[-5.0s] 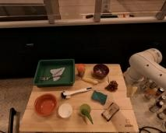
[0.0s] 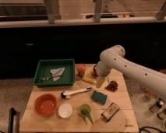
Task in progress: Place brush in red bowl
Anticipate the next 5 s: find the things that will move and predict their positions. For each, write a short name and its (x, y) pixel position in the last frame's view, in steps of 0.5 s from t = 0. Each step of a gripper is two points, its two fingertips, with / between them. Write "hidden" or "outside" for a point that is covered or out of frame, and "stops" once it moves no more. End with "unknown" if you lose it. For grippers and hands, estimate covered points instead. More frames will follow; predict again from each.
robot's right gripper: (98, 87)/(96, 70) (95, 86)/(93, 70) (92, 86)/(91, 70) (90, 86)/(89, 70) (89, 85)/(88, 69) (89, 86)/(87, 71) (87, 90)/(84, 75) (84, 93)/(80, 79) (83, 97)/(79, 82) (83, 98)/(79, 85) (81, 96)/(80, 89)

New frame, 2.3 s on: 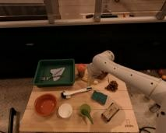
white dish brush with black bristles: (76, 93) (76, 93) (76, 93) (76, 93) (76, 93) (76, 93) (74, 93) (72, 94) (70, 94) (68, 95) (66, 96)
robot's right gripper: (89, 85)/(87, 70) (88, 89)/(86, 73) (84, 92)/(81, 77) (83, 95)/(79, 81) (83, 98)/(79, 84) (82, 97)/(79, 88) (81, 93)/(81, 91) (82, 92)/(81, 91) (82, 85)/(81, 84) (81, 83)/(81, 82) (79, 83)/(78, 82)

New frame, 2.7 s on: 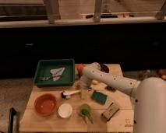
white dish brush with black bristles: (76, 93) (74, 93) (71, 94) (69, 95) (67, 95) (65, 96) (63, 96) (61, 97) (59, 97) (57, 98) (54, 99)
robot's right gripper: (81, 96)/(80, 89) (81, 92)/(81, 92) (81, 89)/(81, 88) (82, 84)/(81, 83) (80, 83)/(80, 82) (78, 83)/(77, 82) (75, 85)/(74, 84) (71, 87)/(70, 86) (67, 90)/(66, 89) (63, 93)/(62, 92) (59, 95)/(58, 95)

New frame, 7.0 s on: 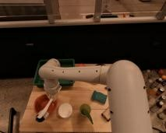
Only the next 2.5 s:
white dish brush with black bristles: (49, 105) (49, 105) (49, 105) (46, 105) (44, 105) (44, 105)
robot's right gripper: (53, 101)/(52, 101) (53, 102)/(52, 101) (53, 102)/(52, 101) (49, 101)/(48, 101) (52, 103)/(43, 100) (55, 103)/(38, 97)

